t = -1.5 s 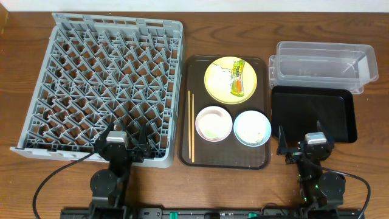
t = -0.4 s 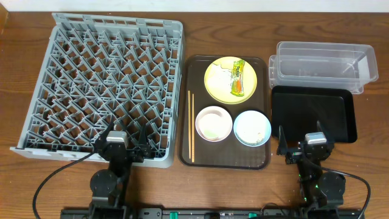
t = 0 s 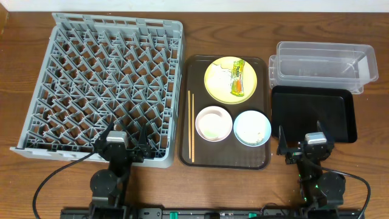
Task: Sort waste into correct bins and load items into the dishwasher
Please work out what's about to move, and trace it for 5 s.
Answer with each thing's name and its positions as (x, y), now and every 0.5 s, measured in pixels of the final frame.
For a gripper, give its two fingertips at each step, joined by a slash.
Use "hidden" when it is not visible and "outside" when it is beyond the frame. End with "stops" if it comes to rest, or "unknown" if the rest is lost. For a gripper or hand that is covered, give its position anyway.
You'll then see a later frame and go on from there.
crumpled white napkin: (222, 74) (222, 74) (222, 74) (222, 74) (222, 74) (222, 74) (222, 74) hidden hidden (235, 50) (302, 64)
robot's right gripper: (281, 126)/(316, 122) (281, 126)/(315, 122) (285, 122)/(319, 120) (276, 101)/(309, 97) (262, 72)/(288, 68) (231, 59)/(260, 48) (212, 74)/(230, 65) (211, 83)/(227, 77) (219, 82)/(220, 82) (245, 59)/(245, 59) (309, 57)/(313, 58)

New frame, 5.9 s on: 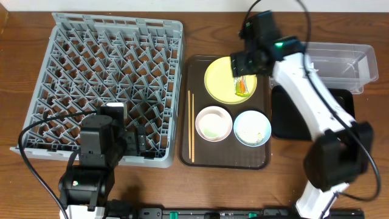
yellow-green snack wrapper: (241, 78) (241, 78) (245, 63) (307, 67) (319, 70) stops
robot's right gripper: (232, 69)/(253, 67) (232, 87)/(247, 87) (247, 71)/(247, 71) (312, 58)/(312, 58) (314, 55)/(323, 73) (282, 63)/(302, 71) (258, 100)/(279, 98) (236, 137)/(252, 129) (234, 142)/(242, 138) (237, 140)/(241, 139) (242, 135)/(242, 135)

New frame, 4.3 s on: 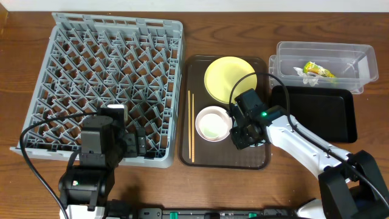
light blue bowl: (252, 128) (255, 128) (260, 122) (280, 110) (299, 105) (304, 104) (314, 102) (329, 103) (326, 103) (307, 100) (278, 90)
rice and food scraps: hidden hidden hidden hidden (300, 109) (306, 114) (311, 122) (314, 121) (318, 121) stops
robot's right gripper: (236, 141)/(240, 139) (240, 136)/(241, 136) (243, 133)/(244, 133) (266, 102)/(266, 102) (293, 100)/(293, 100) (303, 95)/(303, 95) (319, 94)/(319, 94) (341, 96)/(341, 96) (339, 95)/(339, 95) (322, 92)/(322, 92) (279, 88)/(279, 88)

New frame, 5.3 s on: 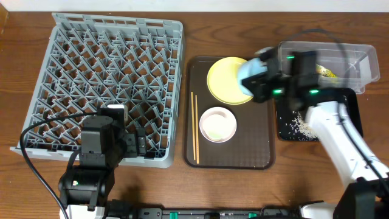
light blue bowl: (252, 76) (229, 75) (226, 78) stops
white cup: (216, 127) (216, 127) (216, 127) (216, 127) (220, 127) (230, 102) (214, 95) (209, 96) (210, 97) (209, 99) (207, 100)
robot's left gripper: (112, 127)/(143, 128) (112, 127)/(143, 128) (112, 127)/(143, 128) (112, 127)/(143, 128) (112, 127)/(143, 128) (116, 123)/(146, 125) (165, 94)/(183, 99) (187, 94)/(193, 98) (204, 99)/(209, 106) stops
robot's right gripper: (242, 82)/(242, 82) (222, 87)/(222, 87) (220, 91)/(229, 85) (224, 115)/(234, 109) (225, 125)/(228, 124) (239, 99)/(239, 99) (222, 90)/(222, 90) (214, 90)/(214, 90) (213, 91)/(213, 91) (209, 95)/(209, 95) (208, 94)/(208, 94)

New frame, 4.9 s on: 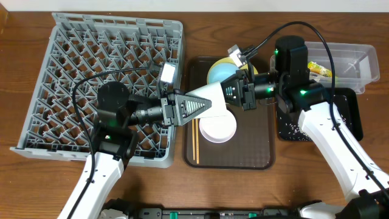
white cup: (207, 100) (204, 100) (180, 101) (129, 109) (120, 116) (121, 123) stops
pale pink bowl: (218, 125) (218, 125) (218, 125) (218, 125) (218, 125) (218, 125) (218, 125) (218, 125) (218, 125) (217, 127) (185, 84)
robot's left gripper: (207, 98)/(210, 104) (206, 98)/(210, 106) (177, 97)/(188, 100) (112, 110)/(131, 104) (105, 125)/(124, 117) (104, 125)/(127, 116) (122, 114)/(147, 107) (188, 106)/(211, 115) (224, 133)/(236, 141) (231, 134)/(231, 135) (193, 84)/(194, 84)
robot's right gripper: (208, 95)/(208, 95) (208, 94)/(209, 92) (232, 94)/(234, 93) (250, 106)/(254, 105) (255, 105)/(260, 104) (254, 106)/(261, 104) (270, 102)/(284, 100) (295, 105)/(315, 109) stops

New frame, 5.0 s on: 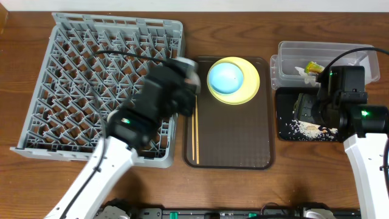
pale pink bowl: (185, 84) (145, 72) (134, 76) (127, 80) (127, 83) stops
robot's left gripper: (193, 84)/(194, 84) (151, 67)/(151, 67) (133, 71)/(133, 71) (112, 75)/(113, 72) (97, 82)/(101, 72) (126, 67)/(147, 63) (179, 49)/(208, 55) (220, 72)/(242, 90) (228, 87)/(241, 98) (232, 90)/(238, 95) (231, 90)/(236, 93)
robot's right gripper: (296, 106)/(316, 111) (296, 106)/(316, 111) (296, 107)/(316, 112) (296, 108)/(316, 112) (296, 108)/(316, 113) (299, 108)/(320, 113) (300, 108)/(321, 113) (300, 110)/(321, 115) (300, 111)/(321, 116) stops

